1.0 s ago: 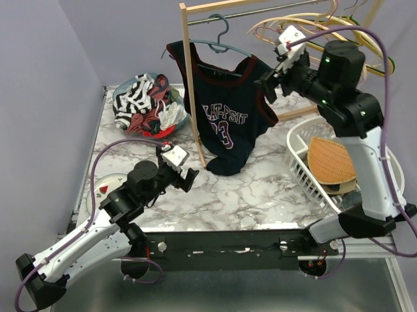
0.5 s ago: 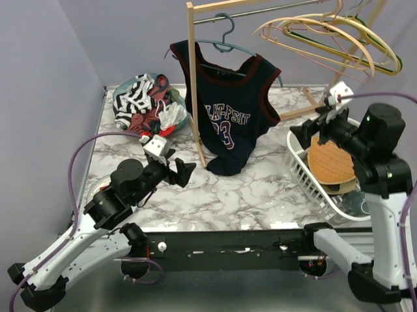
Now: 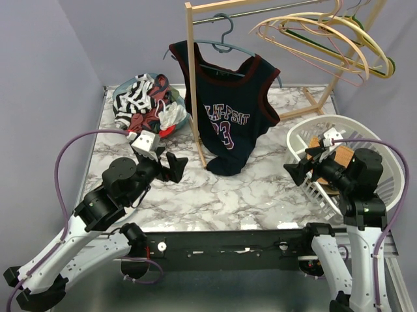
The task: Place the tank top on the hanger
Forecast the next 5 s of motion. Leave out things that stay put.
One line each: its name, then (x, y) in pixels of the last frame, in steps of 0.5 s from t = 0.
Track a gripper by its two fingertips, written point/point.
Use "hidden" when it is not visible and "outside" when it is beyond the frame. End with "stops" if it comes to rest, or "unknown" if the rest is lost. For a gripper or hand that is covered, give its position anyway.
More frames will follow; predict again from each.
black-and-white striped tank top: (134, 101) (134, 101) (134, 101) (134, 101) (134, 101) (134, 101) (135, 98) (127, 95) (138, 113) (143, 154) (160, 117)
robot's left gripper: (165, 149)/(187, 157) (158, 147)/(182, 151) (140, 129)/(163, 124) (139, 111)/(156, 99) (132, 100)/(145, 90) (136, 101)/(138, 100) (128, 76)/(128, 76) (110, 40)/(110, 40) (110, 44)/(110, 44) (124, 65)/(124, 65) (121, 54)/(121, 54)
robot's right gripper: (285, 163)/(305, 149) (280, 169)/(298, 154) (280, 170)/(298, 155) (279, 167)/(297, 153) (281, 164)/(298, 152) (281, 163)/(299, 151) (282, 164)/(299, 152) (282, 163)/(300, 151) stops

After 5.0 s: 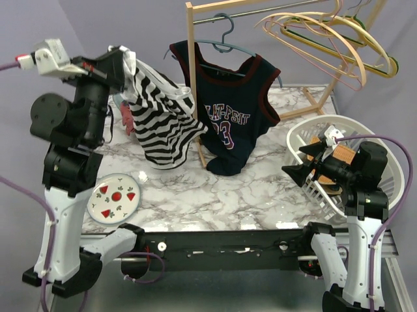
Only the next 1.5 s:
black-and-white striped tank top: (161, 114) (141, 92) (138, 104) (138, 106)
robot's left gripper: (119, 47)/(119, 47) (107, 3)/(107, 3) (138, 70)/(148, 61) (113, 64)/(135, 55)
robot's right gripper: (283, 166)/(299, 148) (283, 166)/(299, 149) (283, 167)/(299, 150) (292, 155)/(313, 143)

